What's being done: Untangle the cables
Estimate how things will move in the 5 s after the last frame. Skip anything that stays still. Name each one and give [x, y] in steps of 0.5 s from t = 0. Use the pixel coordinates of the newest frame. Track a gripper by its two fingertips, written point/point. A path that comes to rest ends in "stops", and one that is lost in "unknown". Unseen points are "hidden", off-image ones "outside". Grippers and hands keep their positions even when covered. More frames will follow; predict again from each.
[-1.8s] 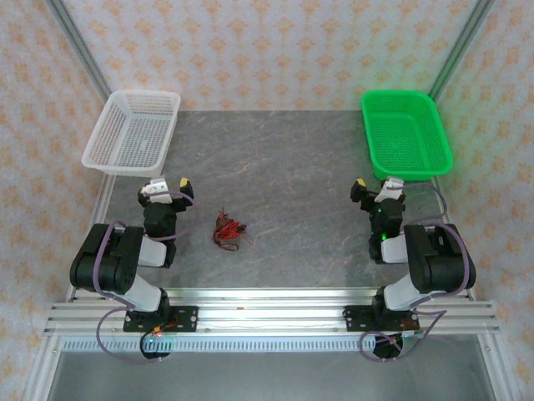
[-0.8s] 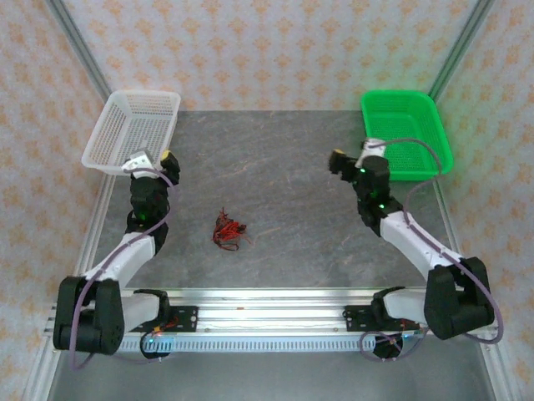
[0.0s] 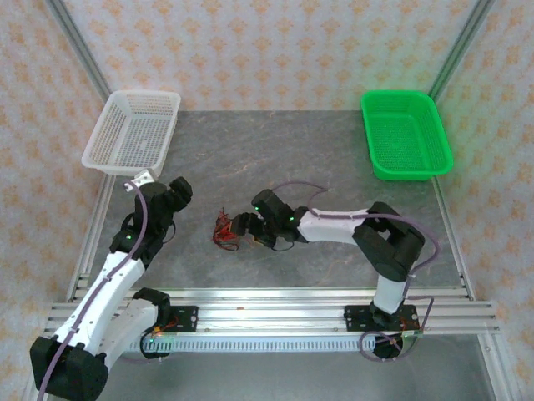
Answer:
red cable: [227, 230] [234, 226] [241, 222] [254, 211] [264, 201] hidden hidden hidden [278, 222] [282, 221] [286, 211]
black cable: [228, 233] [236, 230] [244, 226] [257, 215] [265, 206] hidden hidden hidden [285, 220] [287, 220] [290, 212]
thin orange cable: [234, 231] [241, 228] [247, 225] [260, 213] [268, 202] hidden hidden hidden [281, 224] [284, 223] [287, 213]
robot's left gripper: [161, 194]/[180, 181] [161, 200]/[181, 187] [175, 203]/[195, 192] [212, 209]/[231, 203] [214, 195]/[233, 190] [200, 188]/[222, 181] [199, 188]/[222, 181] [250, 214]/[272, 215] [260, 223]/[279, 225] [273, 219]/[278, 220] [281, 212]/[282, 212]
robot's right gripper: [234, 230]/[253, 238] [223, 225]/[237, 232] [234, 223]/[235, 223] [261, 212]/[262, 212] [275, 197]/[276, 196] [278, 211]/[279, 210] [264, 221]/[285, 208] [294, 190]/[314, 194] [299, 203]/[314, 211] [300, 206]/[313, 214] [295, 208]/[309, 205]

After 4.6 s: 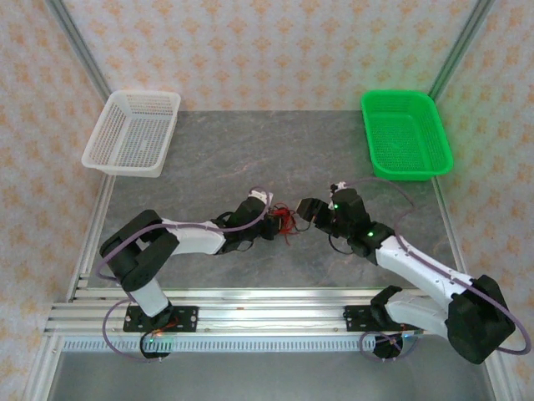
red cable: [283, 221] [286, 208] [289, 208] [286, 211] [284, 214] [281, 215] [279, 215] [277, 214] [275, 205] [269, 199] [267, 196]
black cable: [288, 220] [290, 210] [290, 210] [285, 212] [281, 215] [278, 217] [277, 219] [276, 218] [274, 210] [269, 205] [266, 202]
thin orange cable: [285, 223] [288, 211] [290, 211] [287, 213] [285, 215] [284, 216] [282, 216] [281, 215] [277, 206] [272, 200] [270, 198]
robot's left gripper: [276, 220]/[278, 220] [280, 210]/[282, 210] [282, 211]/[283, 211] [274, 205]/[281, 208] [270, 199]/[283, 207] [269, 202]/[280, 212] [279, 209]/[279, 210] [267, 209]/[268, 209] [266, 202]/[267, 202] [261, 198]/[261, 198] [258, 197]/[259, 197]
robot's right gripper: [300, 206]/[313, 214] [294, 208]/[308, 203] [290, 207]/[300, 202] [292, 203]/[293, 203] [284, 205]/[284, 204] [285, 209]/[285, 208] [287, 208]/[290, 204] [292, 203]/[308, 201] [291, 198]/[303, 203] [280, 198]/[291, 201] [270, 203]/[279, 206]

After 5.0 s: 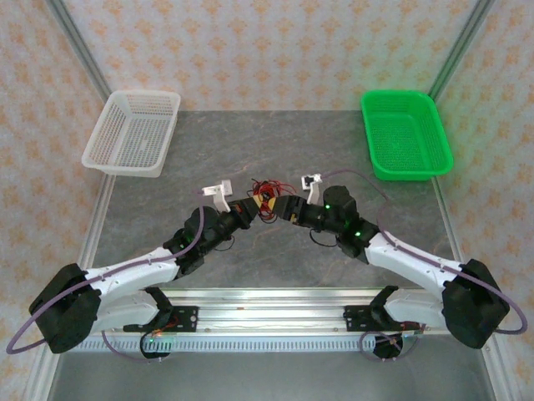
red cable: [267, 196] [264, 196] [275, 200] [283, 202] [284, 206] [279, 201] [254, 215] [251, 217] [249, 219] [249, 221] [255, 224]
black cable: [266, 202] [263, 200] [277, 199] [288, 197] [289, 200] [285, 196] [259, 216] [255, 216] [252, 216] [253, 216] [259, 216]
thin orange cable: [270, 198] [266, 198] [277, 202] [284, 204] [285, 207] [281, 204] [255, 216] [252, 219] [250, 222] [251, 224] [255, 226]
robot's left gripper: [258, 197]/[259, 197] [255, 198]/[256, 198] [250, 183]/[265, 186] [257, 189]/[274, 198] [271, 188]/[279, 193] [265, 190]/[265, 190] [239, 210]/[239, 210] [239, 215]/[239, 215] [240, 217]/[240, 217] [231, 219]/[243, 216] [234, 205]/[252, 203]
robot's right gripper: [270, 203]/[278, 206] [271, 202]/[271, 202] [282, 201]/[282, 201] [290, 200]/[290, 200] [288, 204]/[288, 204] [291, 196]/[291, 196] [296, 218]/[302, 221] [275, 215]/[288, 219] [256, 228]/[267, 231] [260, 225]/[260, 225] [264, 217]/[264, 217]

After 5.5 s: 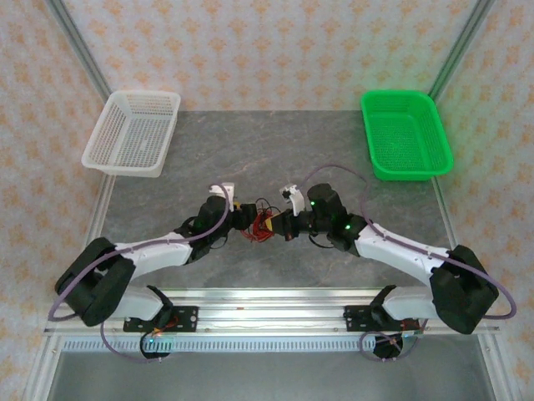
red cable: [260, 226] [264, 224] [268, 225] [271, 228] [275, 226] [276, 214] [267, 201] [258, 202] [261, 212] [266, 223] [267, 224]
black cable: [264, 216] [266, 213] [268, 218] [268, 224] [270, 227] [278, 224] [275, 209] [277, 207] [280, 213] [282, 219] [280, 220]
thin orange cable: [260, 228] [265, 226] [271, 227] [275, 229] [279, 226] [281, 217] [278, 204] [276, 205] [279, 214] [282, 222] [282, 223]
robot's left gripper: [239, 204]/[254, 205] [250, 212]/[250, 212] [245, 194]/[255, 197] [262, 204]/[271, 210] [267, 214]/[273, 219] [272, 219]/[276, 222] [257, 203]/[257, 203] [240, 204]/[240, 204] [229, 201]/[229, 201] [202, 205]/[212, 202] [234, 200]/[250, 199]
robot's right gripper: [268, 222]/[268, 221] [274, 218]/[274, 218] [282, 226]/[283, 225] [280, 225]/[280, 224] [281, 217]/[281, 217] [283, 203]/[283, 203] [298, 200]/[298, 200] [305, 208]/[305, 208] [301, 211]/[302, 211] [304, 223]/[304, 223] [296, 216]/[296, 216]

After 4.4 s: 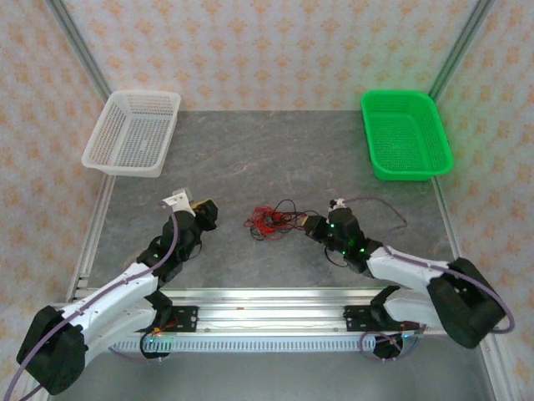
red cable: [266, 222] [267, 224] [268, 226] [269, 225] [269, 216] [256, 209] [248, 217] [242, 218] [244, 222] stops
black cable: [283, 219] [281, 220] [279, 221] [278, 221] [286, 213] [290, 208] [291, 213] [299, 213] [302, 210] stops
thin orange cable: [282, 222] [282, 223] [281, 223] [282, 222] [288, 214] [295, 215] [296, 217] [303, 216] [304, 212] stops
robot's left gripper: [204, 202]/[211, 200] [226, 200]/[243, 199] [254, 201]/[267, 203] [264, 215]/[270, 216] [260, 204]/[261, 204] [223, 194]/[224, 194] [193, 209]/[194, 209] [175, 207]/[175, 206] [186, 200]/[206, 193] [242, 191]/[271, 191] [262, 199]/[288, 202]
robot's right gripper: [306, 220]/[306, 221] [296, 216]/[296, 216] [297, 216]/[297, 216] [298, 216]/[299, 216] [312, 210]/[312, 209] [320, 219]/[321, 220] [325, 226]/[325, 226] [336, 220]/[337, 221] [335, 211]/[335, 211] [331, 211]/[331, 212] [323, 213]/[323, 213]

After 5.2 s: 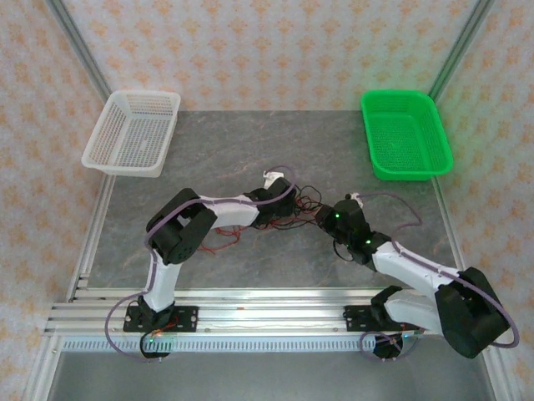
red cable: [246, 225] [239, 217] [239, 216] [239, 216] [239, 216] [259, 210] [266, 209] [270, 208] [269, 207] stops
black cable: [296, 209] [277, 189] [270, 186] [270, 186] [270, 186] [267, 184] [269, 182] [270, 181] [271, 181] stops
thin orange cable: [300, 211] [282, 188] [277, 185] [277, 185] [277, 185] [276, 185] [278, 184] [279, 183] stops
robot's left gripper: [262, 197]/[285, 200] [228, 183]/[251, 182] [196, 155]/[225, 149] [168, 203]/[192, 196] [160, 198]/[183, 188] [172, 200]/[192, 192] [207, 215]/[229, 215] [218, 206]/[239, 209] [228, 199]/[228, 199] [233, 152]/[233, 152] [248, 144]/[248, 144]
robot's right gripper: [320, 212]/[326, 216] [320, 212]/[335, 219] [290, 206]/[301, 210] [220, 223]/[233, 220] [208, 227]/[215, 224] [255, 206]/[255, 206] [268, 205]/[268, 205] [266, 205]/[266, 205] [265, 205]/[265, 205] [272, 214]/[284, 214] [278, 205]/[293, 201]

